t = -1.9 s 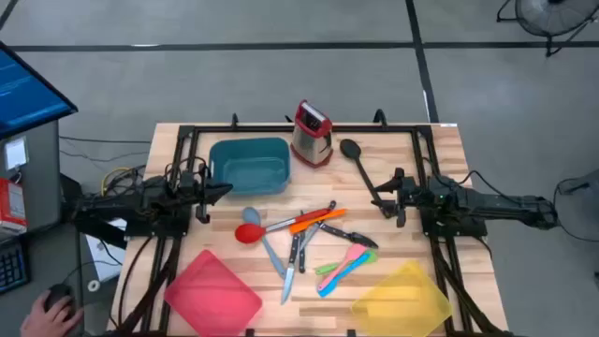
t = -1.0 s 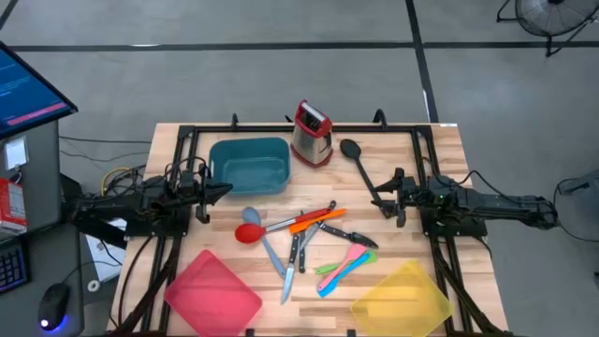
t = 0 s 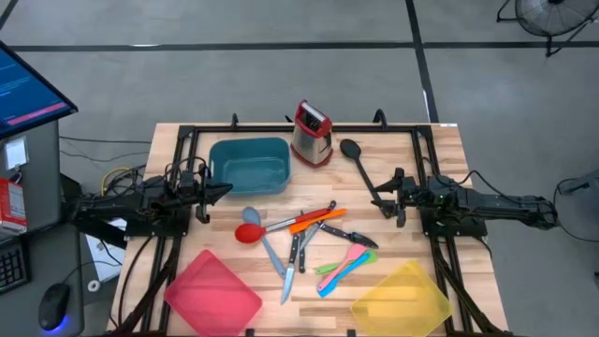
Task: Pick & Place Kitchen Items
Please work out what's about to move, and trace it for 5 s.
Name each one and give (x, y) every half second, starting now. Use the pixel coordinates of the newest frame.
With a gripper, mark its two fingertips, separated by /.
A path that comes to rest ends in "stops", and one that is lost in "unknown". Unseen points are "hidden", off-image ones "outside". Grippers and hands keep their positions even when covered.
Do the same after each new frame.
robot's left gripper: (232, 186)/(232, 187) (232, 186)/(232, 187) (232, 186)/(232, 186) (231, 185)/(231, 186) (220, 177)/(220, 177) (205, 169)/(202, 171) (272, 192)/(268, 201) (285, 214)/(283, 225) (286, 220)/(286, 232) (291, 216)/(292, 228) (292, 213)/(294, 224)

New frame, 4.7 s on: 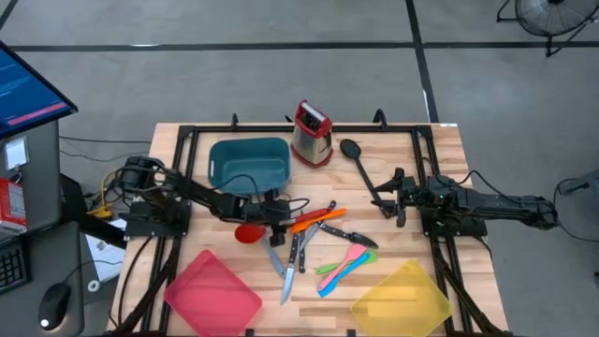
red serving spoon: (277, 226) (277, 226) (277, 226) (278, 225) (279, 224) (262, 195) (245, 162) (251, 151) (256, 159) (258, 166) (258, 170)
robot's left gripper: (292, 212)/(294, 223) (292, 210)/(294, 222) (291, 213)/(293, 224) (292, 217)/(293, 222) (293, 221)/(293, 223) (294, 205)/(294, 207) (255, 147)/(256, 150) (258, 139)/(258, 141) (266, 148)/(267, 150) (272, 162)/(273, 164) (273, 165)/(274, 167)

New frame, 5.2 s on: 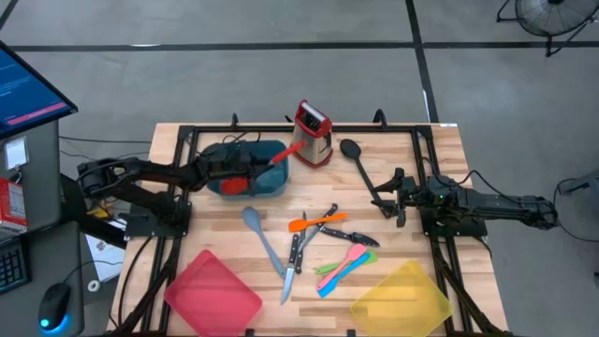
robot's left gripper: (272, 162)/(273, 165) (272, 166)/(273, 168) (271, 164)/(272, 167) (270, 160)/(273, 168) (261, 152)/(264, 170) (217, 156)/(215, 163) (203, 167)/(203, 167) (228, 179)/(228, 179) (223, 180)/(223, 180) (225, 184)/(225, 185) (225, 188)/(225, 188)
robot's right gripper: (370, 201)/(370, 189) (370, 201)/(370, 189) (370, 201)/(370, 189) (370, 201)/(370, 189) (370, 201)/(370, 189) (370, 201)/(370, 189) (371, 186)/(374, 175) (376, 171)/(377, 169) (388, 154)/(388, 151) (360, 155)/(369, 150) (354, 169)/(365, 164)

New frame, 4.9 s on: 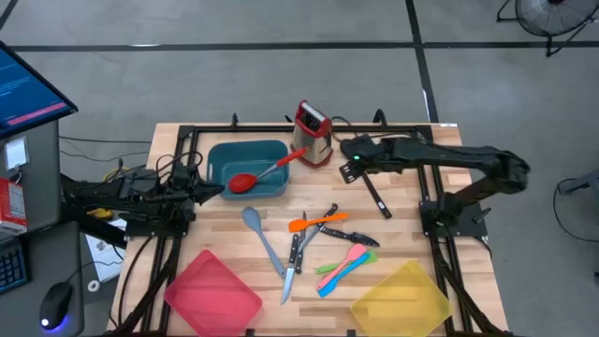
black serving spoon: (364, 173) (364, 173) (364, 173) (361, 175) (359, 176) (362, 174) (363, 173) (363, 173) (359, 154) (352, 122) (345, 90)
robot's right gripper: (352, 165)/(363, 159) (371, 195)/(383, 187) (375, 209)/(388, 201) (377, 213)/(387, 206) (380, 213)/(383, 210) (382, 207)/(382, 207) (373, 206)/(380, 202) (365, 208)/(379, 201) (370, 207)/(375, 205) (370, 192)/(375, 190) (353, 147)/(358, 144)

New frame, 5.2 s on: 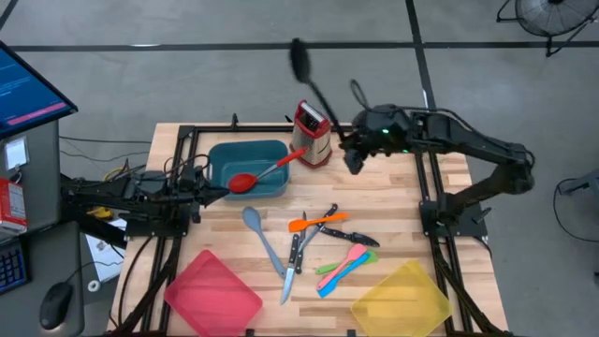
black serving spoon: (316, 90) (280, 119) (268, 162) (269, 163) (265, 161) (268, 168) (269, 171) (263, 171) stops
robot's left gripper: (230, 191)/(230, 191) (230, 190)/(230, 190) (229, 190)/(229, 190) (229, 190)/(229, 190) (229, 190)/(229, 190) (230, 189)/(230, 190) (230, 189)/(230, 189) (230, 190)/(230, 190) (230, 190)/(230, 190) (240, 205)/(239, 209) (268, 241)/(260, 253)
robot's right gripper: (338, 144)/(342, 139) (321, 156)/(324, 151) (314, 185)/(316, 180) (312, 183)/(314, 178) (308, 183)/(310, 178) (310, 187)/(312, 182) (308, 192)/(313, 178) (296, 179)/(302, 164) (310, 194)/(321, 180) (316, 225)/(325, 211) (327, 223)/(336, 211)

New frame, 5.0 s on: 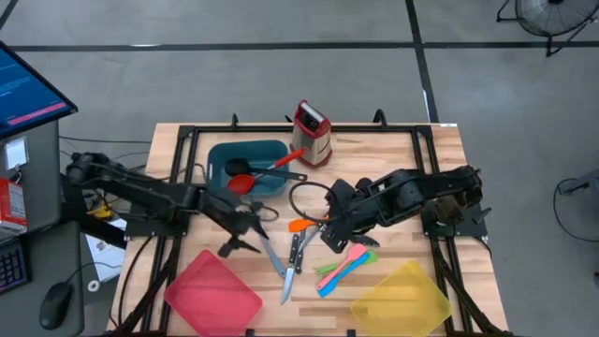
grey-blue spoon: (264, 240) (264, 240) (264, 240) (264, 241) (256, 230) (246, 215) (236, 200) (241, 168) (255, 161) (260, 162) (254, 168)
robot's left gripper: (268, 241)/(260, 253) (280, 262)/(270, 272) (282, 266)/(273, 275) (281, 264)/(274, 272) (280, 263)/(278, 266) (283, 245)/(282, 249) (258, 186)/(257, 190) (260, 151)/(261, 155) (281, 146)/(281, 150) (286, 147)/(286, 150) (274, 153)/(275, 156)
robot's right gripper: (327, 223)/(336, 211) (328, 229)/(337, 217) (329, 231)/(337, 219) (329, 231)/(337, 219) (329, 231)/(337, 219) (328, 226)/(336, 214) (326, 217)/(335, 206) (323, 205)/(332, 193) (323, 199)/(331, 187) (323, 197)/(331, 186) (322, 193)/(331, 182)

